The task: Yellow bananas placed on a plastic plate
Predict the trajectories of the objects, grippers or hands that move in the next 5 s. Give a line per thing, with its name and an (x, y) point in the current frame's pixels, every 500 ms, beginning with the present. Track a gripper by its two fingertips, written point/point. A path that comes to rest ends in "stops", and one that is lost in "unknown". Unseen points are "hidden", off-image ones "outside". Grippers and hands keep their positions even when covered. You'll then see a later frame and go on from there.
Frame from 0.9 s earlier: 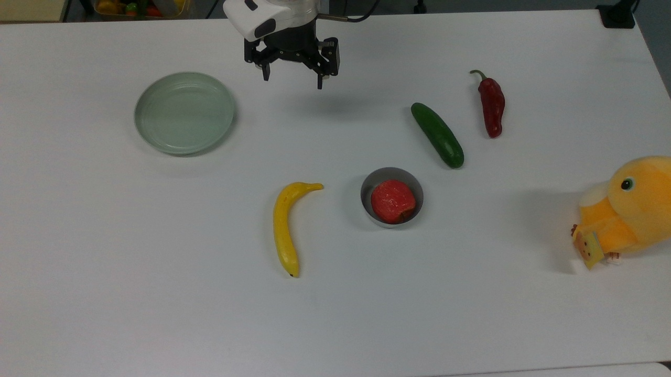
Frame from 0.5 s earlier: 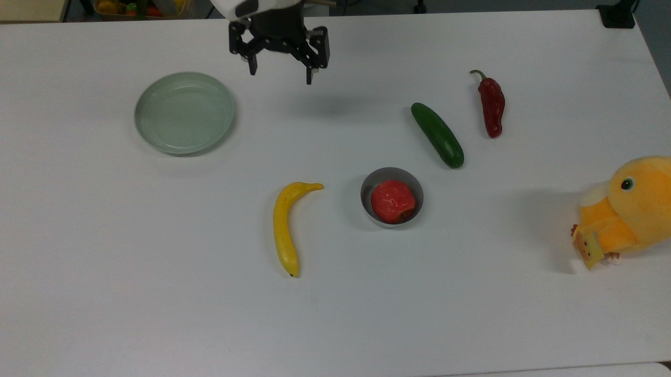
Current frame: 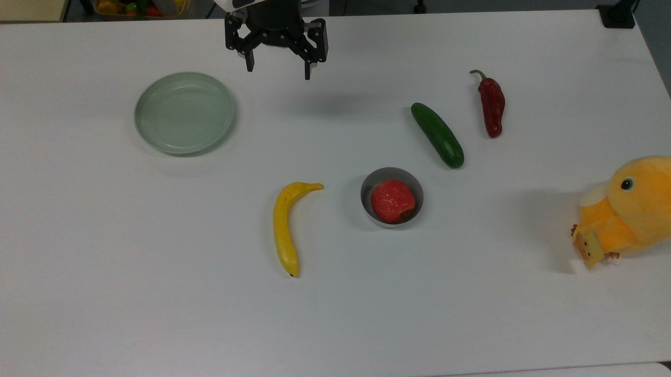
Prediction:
yellow banana: (287, 223) (287, 223) (287, 223) (287, 223) (287, 223) (287, 223) (277, 224) (219, 206) (213, 142) (194, 109) (199, 114)
gripper: (253, 68)/(305, 75) (270, 73)/(322, 78) (295, 78)/(346, 81) (284, 112)/(335, 117) (266, 170)/(313, 183) (255, 196)/(298, 210) (263, 207)/(277, 212) (209, 187)/(224, 193) (196, 122)/(212, 125) (175, 89)/(191, 92) (163, 87)/(200, 92)

